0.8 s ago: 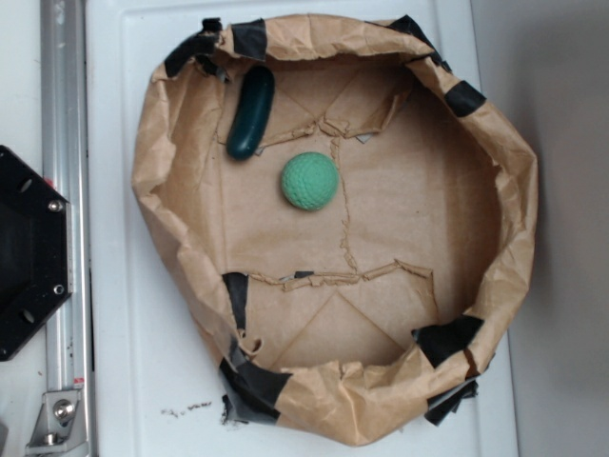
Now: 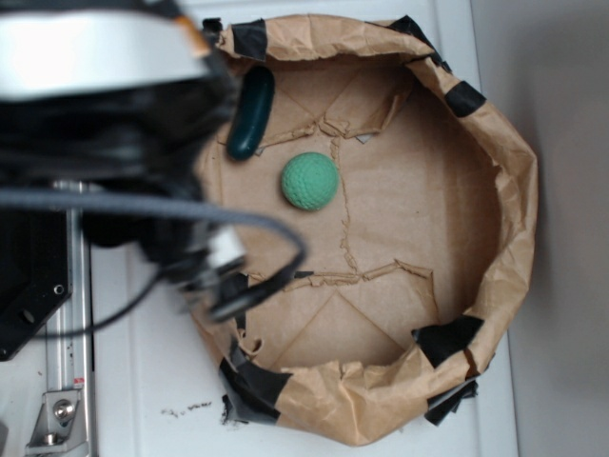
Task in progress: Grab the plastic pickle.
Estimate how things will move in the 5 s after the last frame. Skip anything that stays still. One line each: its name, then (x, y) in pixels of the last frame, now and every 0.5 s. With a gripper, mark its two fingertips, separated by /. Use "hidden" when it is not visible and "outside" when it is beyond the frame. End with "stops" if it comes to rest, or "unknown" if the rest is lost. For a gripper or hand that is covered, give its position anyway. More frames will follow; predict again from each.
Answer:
dark green plastic pickle: (250, 112) hidden hidden (306, 113) (310, 107) (314, 107) (306, 93) (304, 97) (302, 100) (304, 104) (306, 105)
green dimpled ball: (309, 181) (309, 181) (309, 181) (311, 181) (319, 177) (320, 168) (325, 180) (330, 172) (335, 164) stops
brown paper bag with black tape: (335, 227) (335, 227) (336, 224) (340, 221) (340, 217) (340, 217) (341, 218) (342, 216) stops
black robot gripper: (211, 271)/(183, 200) (314, 240)/(284, 170) (289, 216)/(272, 143) (268, 203)/(262, 123) (285, 194)/(278, 107) (285, 182)/(279, 101) (294, 171)/(273, 84) (309, 159)/(288, 79) (323, 146)/(303, 73) (323, 141)/(311, 75) (321, 138)/(314, 79)

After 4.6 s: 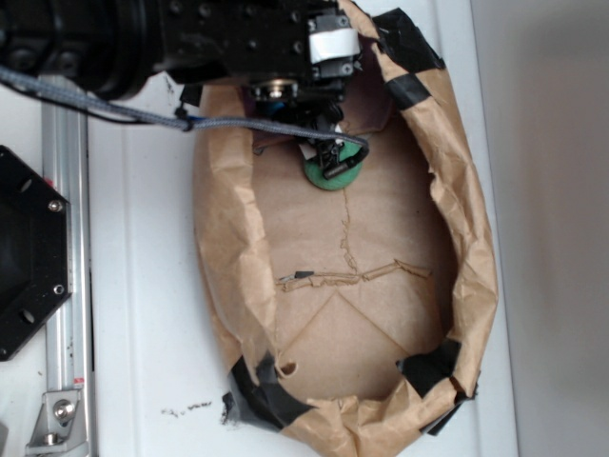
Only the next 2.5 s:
dark green plastic pickle: (304, 105) (307, 105) (309, 105) (312, 106) (339, 155) (362, 205)
green dimpled ball: (332, 161) (332, 161) (332, 162) (332, 162) (342, 194) (315, 199)
brown paper bag with black tape: (345, 213) (344, 213) (342, 212) (340, 211) (337, 220) (336, 224)
black robot gripper: (321, 141)/(312, 76) (321, 137)/(314, 80) (321, 133)/(316, 83) (322, 128)/(317, 87) (350, 182)/(350, 136) (372, 239)/(377, 184)

